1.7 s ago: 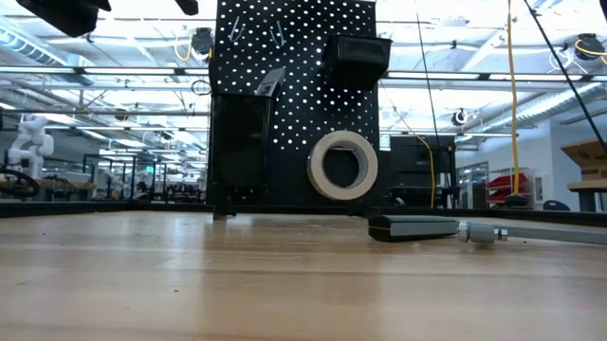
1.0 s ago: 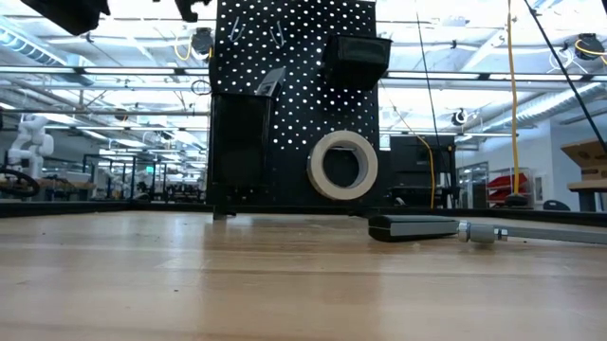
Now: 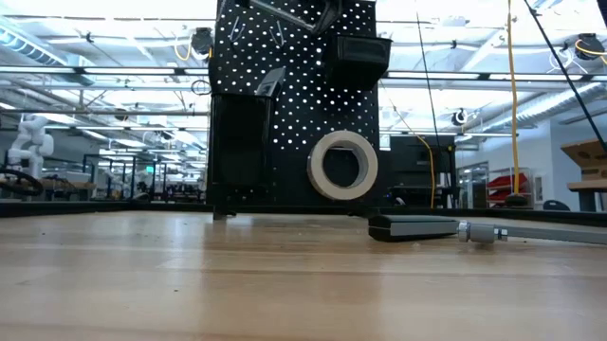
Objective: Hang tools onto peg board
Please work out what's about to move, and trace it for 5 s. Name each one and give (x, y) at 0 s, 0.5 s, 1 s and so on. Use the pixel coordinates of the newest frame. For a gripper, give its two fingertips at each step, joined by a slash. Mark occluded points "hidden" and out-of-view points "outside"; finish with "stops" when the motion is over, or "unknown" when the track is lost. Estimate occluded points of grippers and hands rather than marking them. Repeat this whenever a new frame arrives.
black C-clamp: (287, 7) (285, 4) (283, 2) (283, 2) (278, 6) (271, 11) hidden hidden (256, 2) (252, 18) (255, 40)
robot's left gripper: outside outside outside outside outside outside outside outside outside (222, 13)/(222, 11) (227, 26)/(227, 25)

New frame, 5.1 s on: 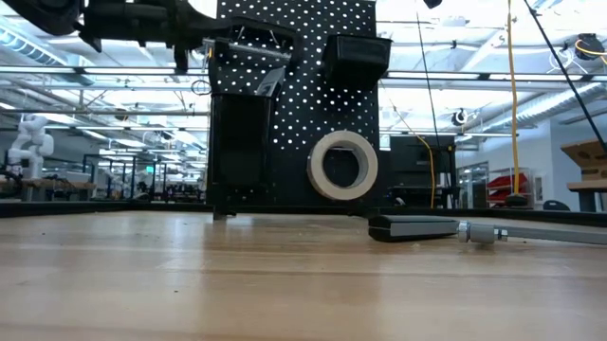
robot's left gripper: (228, 28)/(229, 27) (229, 37)/(229, 36) (227, 32)/(227, 31) (226, 35)/(226, 33) (226, 42)/(226, 33) (209, 17)/(209, 8) outside outside outside outside (217, 4)/outside
robot's right gripper: outside outside outside outside outside outside outside outside outside/(436, 23) (543, 69)/(521, 103) outside/(598, 212)

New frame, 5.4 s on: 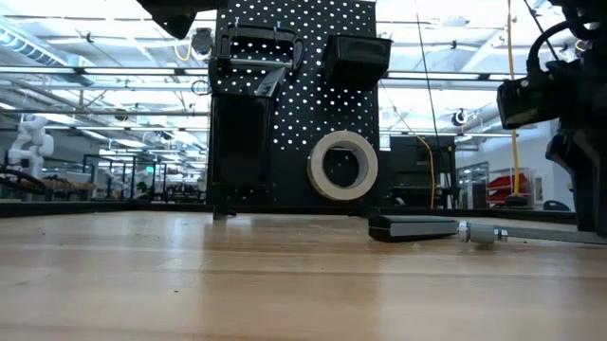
gray hacksaw: (507, 230) (507, 230) (488, 147) (469, 64) (437, 23) (395, 10) (358, 6) (333, 21) (325, 31) (322, 28) (312, 15)
robot's left gripper: outside (225, 0)/outside outside outside outside outside outside (258, 9)/outside (258, 19)/(260, 4) (260, 17)/(261, 3) outside
robot's right gripper: (603, 239)/(586, 237) (595, 259)/(584, 254) (588, 245)/(586, 244) (494, 105)/(493, 105) outside outside (365, 7)/(365, 7) (357, 38)/(357, 38) (357, 40)/(356, 40) (359, 38)/(358, 37) outside

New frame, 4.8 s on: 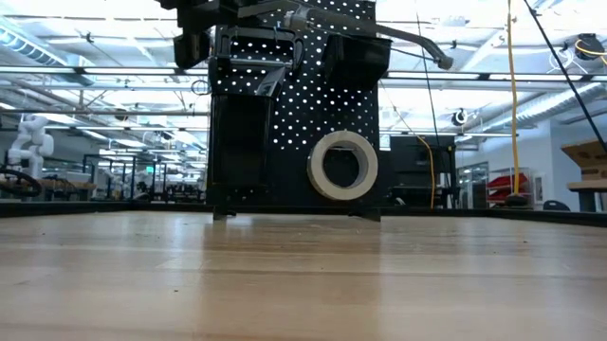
gray hacksaw: (321, 25) (299, 0) hidden (249, 12) (251, 25) (254, 34) (255, 39) (256, 44) (254, 45) (252, 43) (251, 41)
robot's left gripper: (259, 16)/(261, 2) outside outside (184, 8)/(184, 3) (198, 30)/(197, 26) (197, 36)/(196, 31) (196, 43)/(196, 38) (195, 53)/(195, 43) (195, 53)/(195, 42) (200, 45)/(201, 34) (204, 33)/(204, 28)
robot's right gripper: outside/(365, 3) outside outside/(440, 1) (441, 1)/(444, 6) stops

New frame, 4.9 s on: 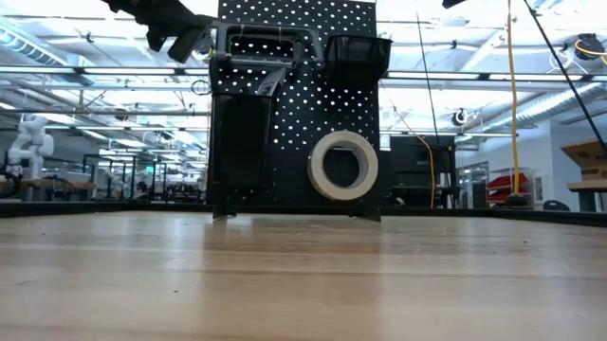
gray hacksaw: (250, 43) (251, 37) (257, 41) (256, 38) (263, 48) (261, 48) (255, 49) (236, 69) (214, 93) stops
robot's left gripper: (204, 35)/(204, 30) (206, 28)/(206, 23) (212, 31)/(212, 26) (214, 21)/(214, 17) (221, 34)/(222, 29) (220, 39)/(222, 32) (221, 33)/(221, 26) (223, 27)/(223, 19) (183, 26)/(184, 18) (159, 101)/(163, 93) (155, 127)/(156, 117)
robot's right gripper: outside/(444, 7) outside/(444, 7) outside/(443, 6) outside/(443, 6) outside/(443, 6) outside/(443, 6) outside/(444, 7) outside outside (417, 43)/(416, 46) (419, 49)/(419, 53)

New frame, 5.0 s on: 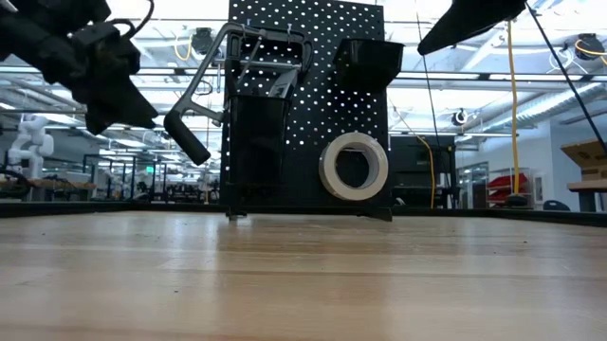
black C-clamp: (267, 54) (267, 54) (267, 54) (267, 54) (270, 55) (282, 56) stops
gray hacksaw: (214, 93) (214, 93) (214, 93) (214, 94) (219, 93) (237, 89) (231, 95) stops
black pegboard with bins: (306, 106) (306, 106) (306, 106) (306, 106) (309, 107) (320, 108) stops
robot's left gripper: (155, 127)/(156, 117) (157, 142)/(159, 137) (168, 136)/(167, 134) (166, 138)/(166, 138) (176, 128)/(177, 128) (184, 110)/(184, 110) (188, 91)/(188, 90) (192, 63)/(192, 59) outside (186, 58)/(188, 55) (202, 71)/(202, 65)

